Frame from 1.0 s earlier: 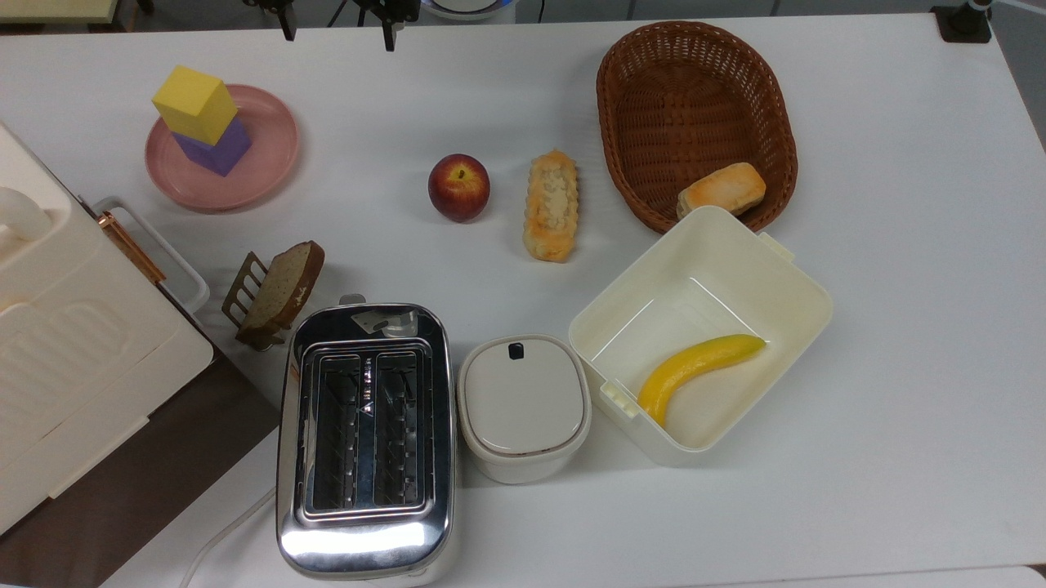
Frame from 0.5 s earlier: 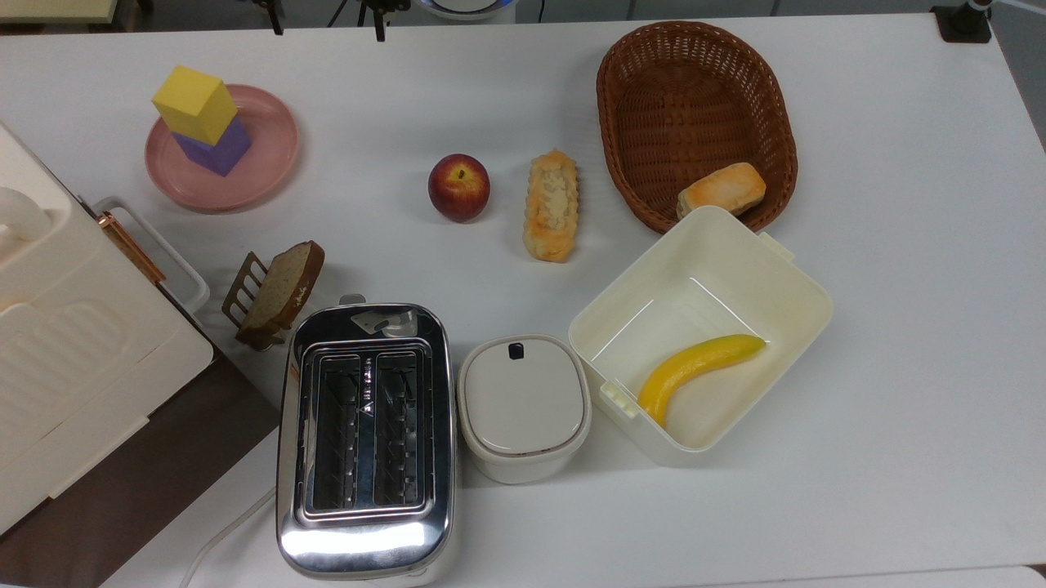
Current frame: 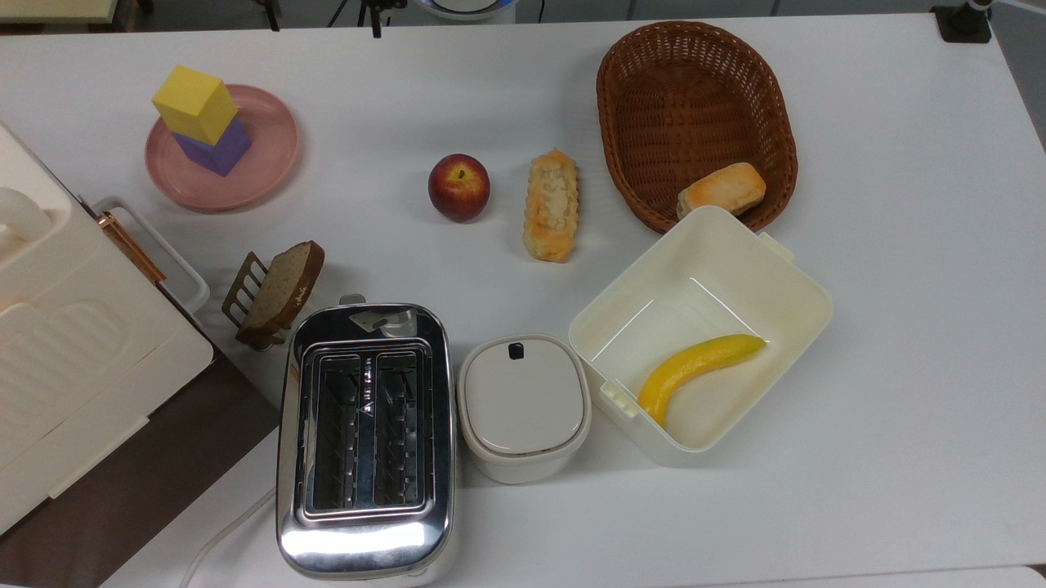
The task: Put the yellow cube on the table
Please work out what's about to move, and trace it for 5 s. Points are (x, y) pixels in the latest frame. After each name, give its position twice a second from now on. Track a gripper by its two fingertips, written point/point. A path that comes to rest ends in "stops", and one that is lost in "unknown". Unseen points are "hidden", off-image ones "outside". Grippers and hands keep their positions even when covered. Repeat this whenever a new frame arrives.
yellow cube: (194, 105) (194, 105) (194, 105) (194, 105) (194, 105) (194, 105) (194, 105) (194, 105) (204, 111) (239, 131) (326, 169)
gripper: (279, 23)/(372, 30) outside/(291, 12) (142, 7)/(207, 45) (108, 18)/(180, 50) (108, 61)/(176, 90) (114, 68)/(183, 96) (148, 77)/(210, 106) (163, 82)/(225, 109) (177, 91)/(216, 108) (216, 114)/(257, 131) (303, 144)/(344, 164)

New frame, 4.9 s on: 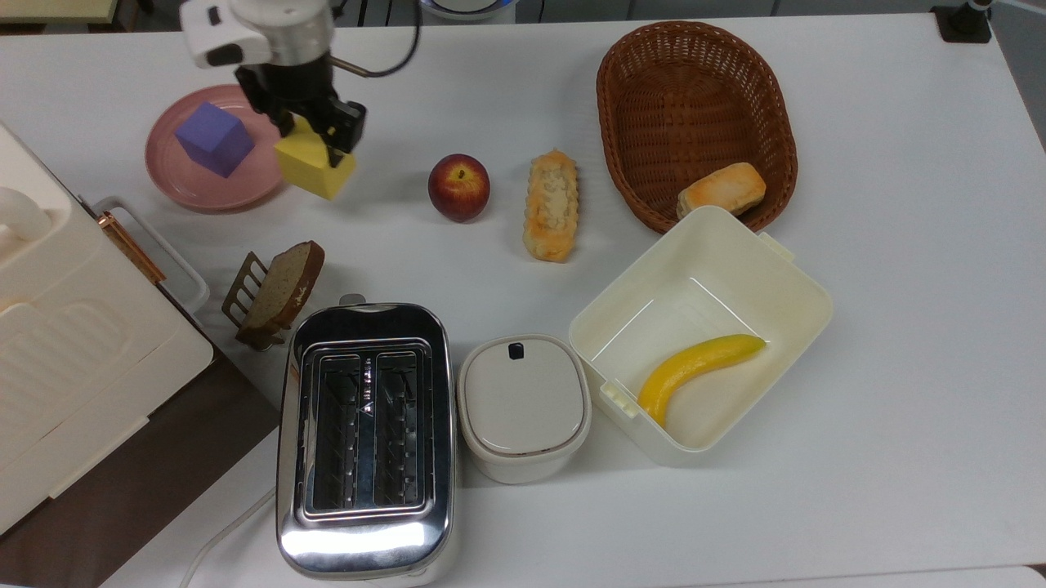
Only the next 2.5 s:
yellow cube: (314, 158) (395, 224) (423, 248) (435, 262) stops
gripper: (291, 140)/(332, 159) (377, 208)/(416, 231) (412, 234)/(452, 255) (415, 242)/(460, 264) (384, 214)/(450, 246) (367, 107)/(448, 130)

